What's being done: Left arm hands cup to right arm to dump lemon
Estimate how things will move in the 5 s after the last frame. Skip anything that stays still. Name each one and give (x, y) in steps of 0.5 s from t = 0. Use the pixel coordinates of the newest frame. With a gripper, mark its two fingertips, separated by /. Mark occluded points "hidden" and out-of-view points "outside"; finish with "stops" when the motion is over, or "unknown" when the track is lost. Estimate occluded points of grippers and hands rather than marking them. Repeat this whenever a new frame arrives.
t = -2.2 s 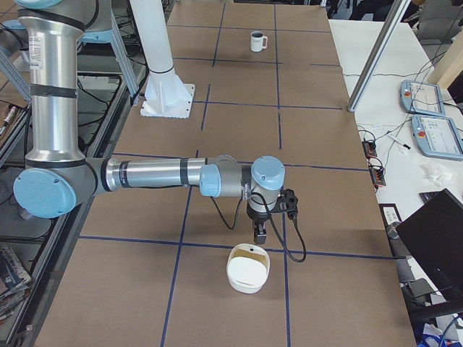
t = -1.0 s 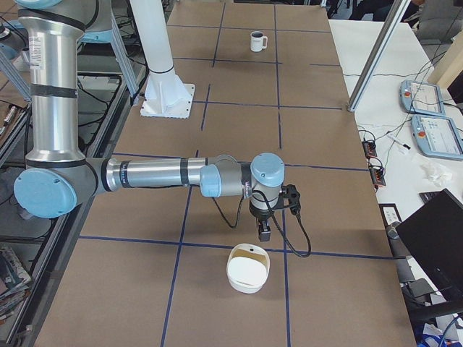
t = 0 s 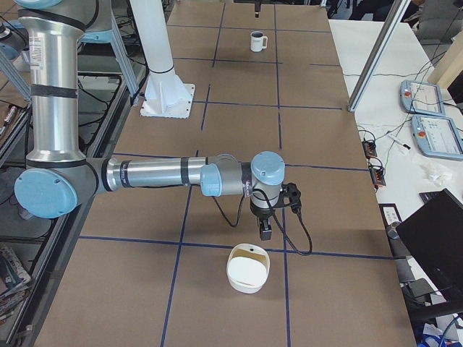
white mug: (258, 41) (258, 41) (258, 41) (258, 42) (262, 41) (268, 40) (274, 39) (279, 46) (283, 53) (280, 57) (278, 61)
robot's left gripper: (259, 16)/(258, 21) (258, 26)/(257, 33) (257, 32)/(256, 39) (259, 38)/(259, 40) (259, 38)/(259, 38) (268, 33)/(268, 34) (275, 34)/(275, 34) (278, 43)/(278, 43) (282, 49)/(283, 49) (280, 56)/(280, 56) (276, 59)/(276, 59)
robot's right gripper: (258, 212)/(263, 236) (258, 212)/(263, 236) (258, 212)/(263, 236) (258, 212)/(263, 236) (262, 209)/(267, 233) (275, 193)/(286, 214) (283, 165)/(298, 181) (284, 133)/(300, 144) (276, 94)/(290, 103) (264, 74)/(276, 82) (261, 65)/(273, 73)

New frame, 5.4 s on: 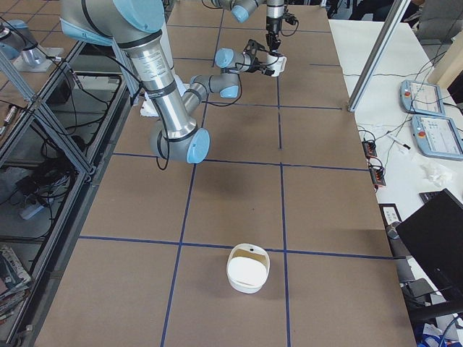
white mug: (276, 64) (275, 64) (274, 64) (274, 64) (273, 64) (272, 64) (272, 67) (272, 71) (273, 76) (284, 102) (283, 128)
robot's left gripper: (274, 60)/(275, 60) (273, 60)/(274, 60) (273, 60)/(273, 60) (273, 60)/(273, 60) (272, 61)/(272, 61) (270, 60)/(271, 61) (269, 59)/(273, 61) (272, 48)/(280, 52) (277, 38)/(281, 43) (280, 26)/(280, 32) (277, 18)/(276, 25)
robot's right gripper: (262, 65)/(274, 72) (266, 67)/(277, 74) (266, 65)/(278, 72) (266, 65)/(278, 72) (266, 65)/(278, 72) (266, 65)/(277, 72) (267, 66)/(277, 72) (267, 68)/(277, 75) (269, 78)/(279, 85) (280, 103)/(288, 113) (287, 122)/(293, 135)

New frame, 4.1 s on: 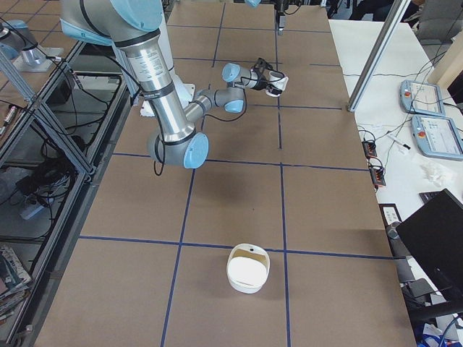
white mug: (276, 84) (287, 109) (281, 135) (273, 160) (266, 182) (262, 199) (259, 213) stops
yellow lemon: hidden hidden hidden hidden (263, 182) (259, 197) (257, 209) hidden hidden (253, 230) (249, 244)
robot's left gripper: (279, 34)/(281, 39) (278, 24)/(278, 30) (277, 18)/(276, 24) stops
robot's right gripper: (272, 84)/(281, 92) (283, 110)/(290, 120) (286, 127)/(291, 141) (273, 150)/(277, 167) (260, 186)/(262, 207) (262, 196)/(259, 219) (266, 197)/(261, 216) (270, 201)/(263, 213) (273, 200)/(266, 206) (267, 206)/(261, 206) (267, 212)/(261, 207)

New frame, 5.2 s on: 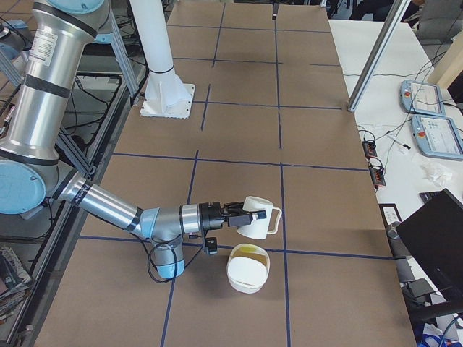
robot's right gripper: (267, 214)/(262, 207) (269, 216)/(264, 206) (269, 219)/(264, 209) (270, 218)/(265, 207) (268, 219)/(263, 204) (265, 221)/(261, 204) (265, 220)/(260, 203) (265, 217)/(259, 208) (266, 216)/(260, 216) (267, 211)/(261, 221) (270, 197)/(265, 216)

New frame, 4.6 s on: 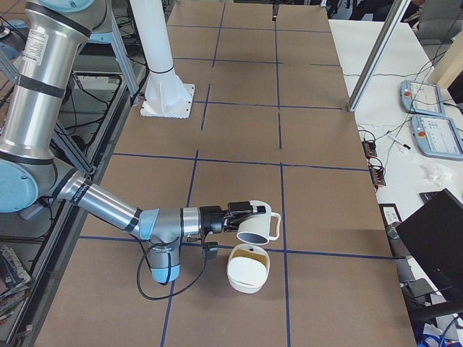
white mug: (257, 223) (261, 209) (266, 196) (270, 183) (284, 169) (298, 156) (304, 134) (300, 105) (284, 92) (277, 84) (274, 79)
robot's left gripper: (275, 17)/(275, 25) (275, 17)/(275, 25) (275, 17)/(275, 25) (275, 17)/(275, 25) (275, 17)/(275, 25) (275, 20)/(274, 28) (273, 30)/(272, 37) (274, 43)/(276, 49) (277, 47)/(282, 52) (272, 52)/(278, 57) (268, 57)/(274, 61)
robot's right gripper: (266, 210)/(261, 221) (271, 193)/(266, 214) (273, 174)/(269, 198) (268, 176)/(271, 198) (265, 183)/(275, 200) (285, 166)/(296, 181) (301, 136)/(313, 146) (294, 104)/(303, 112) (278, 93)/(286, 99) (271, 83)/(278, 89) (270, 81)/(277, 87)

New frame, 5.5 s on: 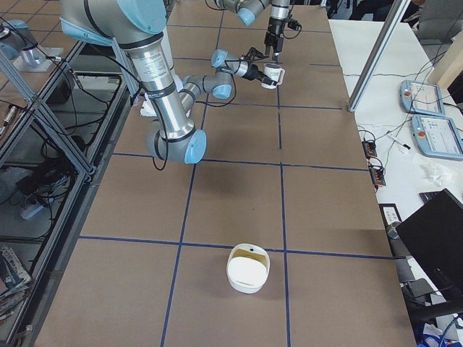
robot's left gripper: (270, 59)/(277, 64) (268, 61)/(275, 66) (266, 64)/(272, 69) (267, 67)/(271, 69) (267, 67)/(271, 69) (267, 67)/(271, 69) (268, 68)/(269, 69) stops

